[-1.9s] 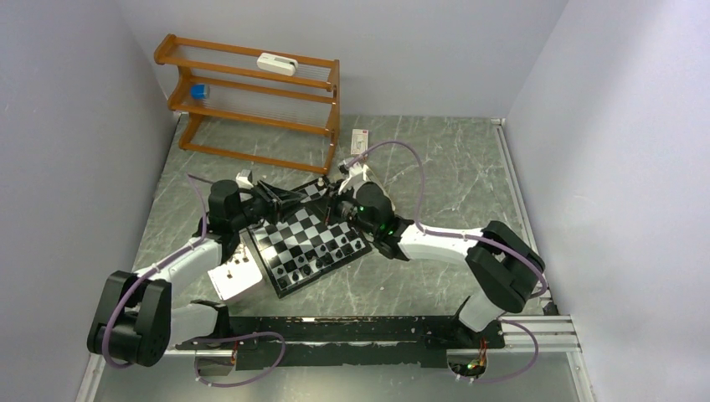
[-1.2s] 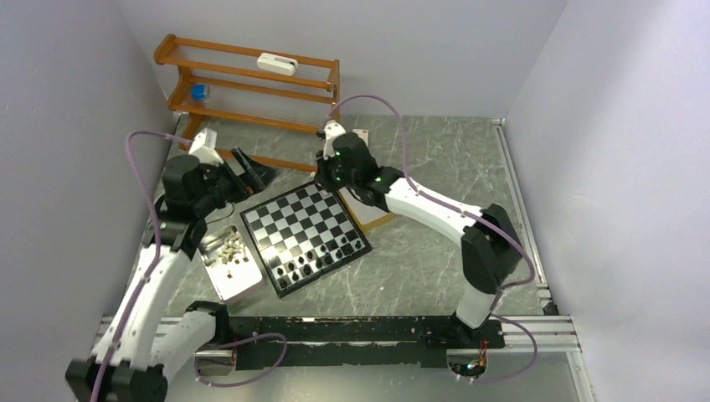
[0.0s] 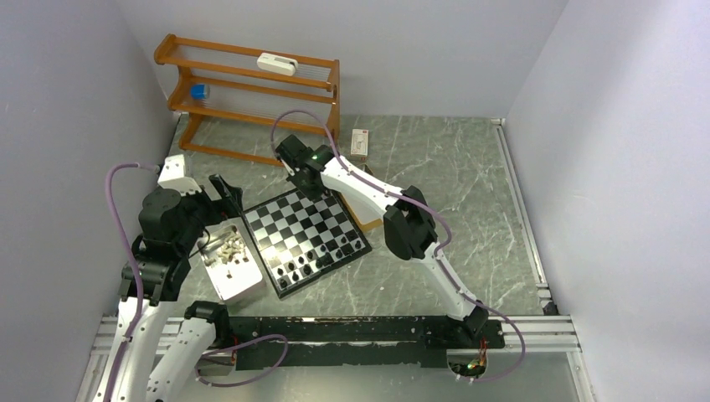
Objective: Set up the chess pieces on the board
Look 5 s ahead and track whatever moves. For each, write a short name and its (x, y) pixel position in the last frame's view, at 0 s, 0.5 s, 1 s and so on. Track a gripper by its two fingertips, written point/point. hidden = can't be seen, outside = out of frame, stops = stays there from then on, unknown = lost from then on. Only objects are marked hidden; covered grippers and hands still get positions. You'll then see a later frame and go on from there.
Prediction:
robot's left gripper: (205, 194)/(239, 188) (205, 194)/(239, 188) (204, 194)/(239, 188) (204, 194)/(238, 188) (204, 194)/(238, 188) (204, 194)/(238, 188) (204, 194)/(239, 188) (204, 194)/(239, 188) (206, 196)/(240, 189) (216, 203)/(248, 193) (232, 240)/(256, 223)

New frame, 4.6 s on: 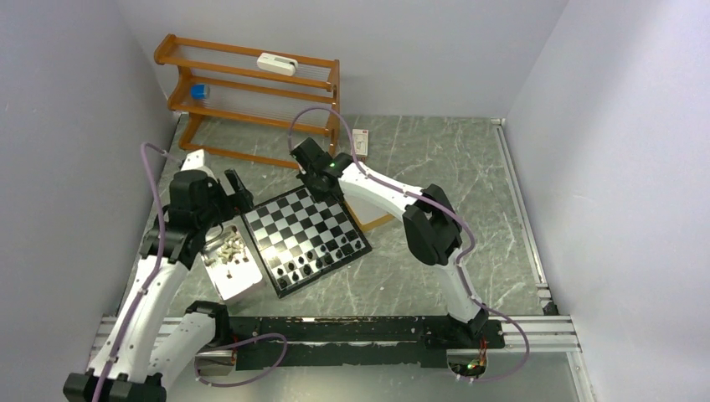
robot's left gripper: (220, 205)/(251, 195) (231, 241)/(254, 223) (221, 241)/(243, 221) (224, 248)/(245, 227) (226, 254)/(243, 236) (226, 257)/(234, 246) (231, 263)/(237, 256) (233, 262)/(239, 255) (235, 259)/(238, 255) (229, 247)/(232, 244) (244, 197)/(247, 195)
robot's right gripper: (320, 196)/(321, 196) (313, 195)/(313, 195) (314, 197)/(314, 197) (316, 195)/(316, 195) (314, 202)/(321, 199) (316, 203)/(328, 196) (315, 199)/(326, 192) (315, 199)/(326, 192) (315, 199)/(326, 192) (312, 201)/(322, 194) (305, 184)/(314, 180)

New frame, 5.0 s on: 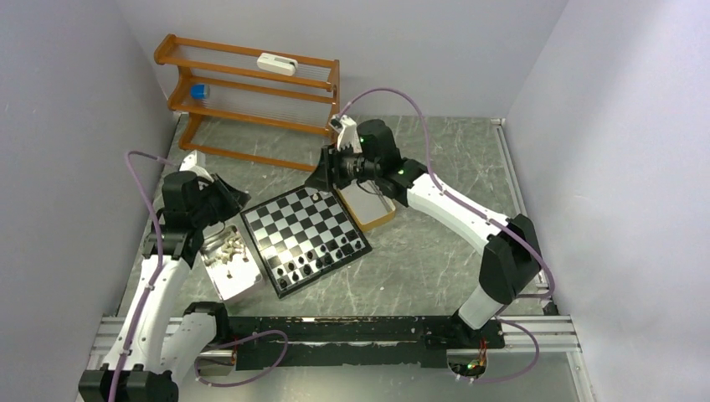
robot's left gripper: (245, 197)/(248, 195) (287, 200)/(290, 202) (296, 202)/(298, 205) (296, 203)/(298, 206) (296, 204)/(298, 207) (295, 204)/(298, 207) (295, 204)/(297, 207) (294, 204)/(297, 206) (294, 204)/(297, 206) (294, 203)/(296, 205) (290, 200)/(297, 206)
robot's right gripper: (305, 184)/(314, 179) (299, 189)/(306, 186) (299, 198)/(306, 196) (295, 202)/(297, 202) (295, 204)/(299, 204) (299, 203)/(304, 205) (302, 199)/(306, 202) (298, 205)/(301, 207) (297, 206)/(300, 208) (298, 206)/(298, 206) (303, 208)/(303, 208)

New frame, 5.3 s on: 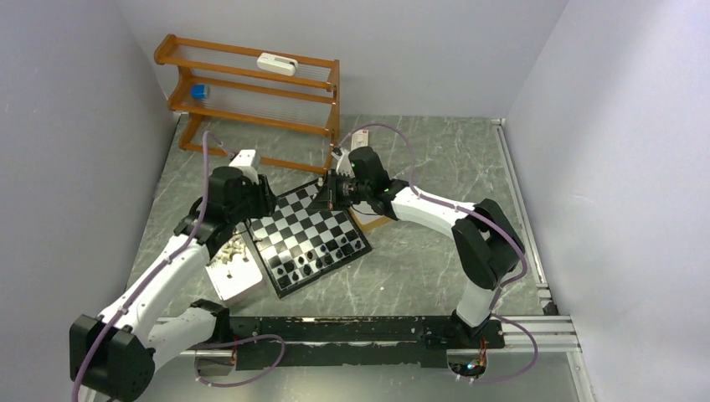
robot's left gripper: (266, 199)/(278, 199) (244, 226)/(255, 222) (211, 219)/(230, 204) (186, 237)/(200, 213) (190, 235)/(204, 214) (193, 234)/(206, 215) (204, 224)/(220, 210) (209, 207)/(237, 195) (205, 204)/(234, 192) stops
robot's right gripper: (309, 208)/(310, 208) (310, 212)/(312, 212) (286, 224)/(292, 220) (265, 239)/(272, 233) (260, 238)/(267, 231) (260, 235)/(262, 233) (272, 222)/(272, 222) (289, 197)/(289, 197) (307, 207)/(307, 207) stops

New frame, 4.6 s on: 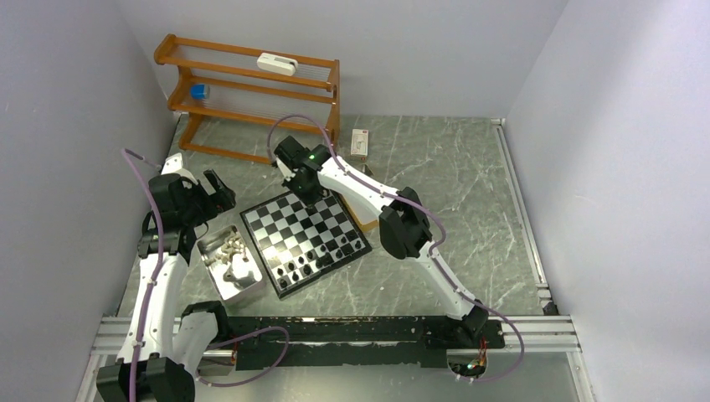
robot's left gripper: (204, 204)/(233, 192) (204, 204)/(233, 192) (203, 204)/(232, 192) (203, 204)/(232, 192) (193, 223)/(218, 204) (215, 243)/(222, 236) (237, 266)/(245, 259) (237, 262)/(247, 254) stops
robot's right gripper: (310, 206)/(311, 205) (308, 205)/(311, 203) (307, 202)/(310, 200) (306, 201)/(309, 198) (299, 195)/(309, 187) (296, 189)/(322, 171) (298, 185)/(325, 165) stops

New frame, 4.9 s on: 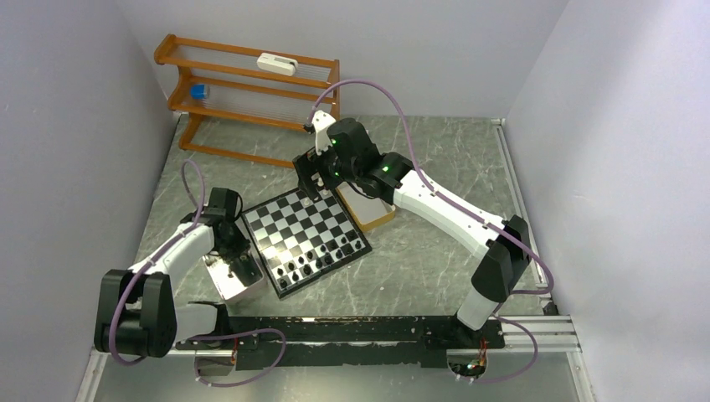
white chess pawn: hidden hidden hidden hidden (276, 204) (276, 204) (276, 204) (284, 193) (291, 190) hidden hidden
robot's left gripper: (239, 256)/(246, 252) (240, 256)/(245, 253) (237, 229)/(241, 226) (266, 208)/(270, 208) (275, 208)/(279, 210) (276, 209)/(279, 210) (275, 208)/(280, 210) (263, 206)/(286, 212) (217, 187)/(251, 187) (170, 209)/(205, 191) (163, 212)/(197, 191)
robot's right gripper: (300, 185)/(326, 165) (300, 182)/(327, 164) (306, 175)/(332, 163) (291, 193)/(303, 185) (281, 203)/(290, 198) (275, 205)/(279, 203) (276, 201)/(278, 201) (285, 186)/(287, 186) (288, 184)/(291, 183) (273, 194)/(275, 193) (278, 197)/(281, 195)

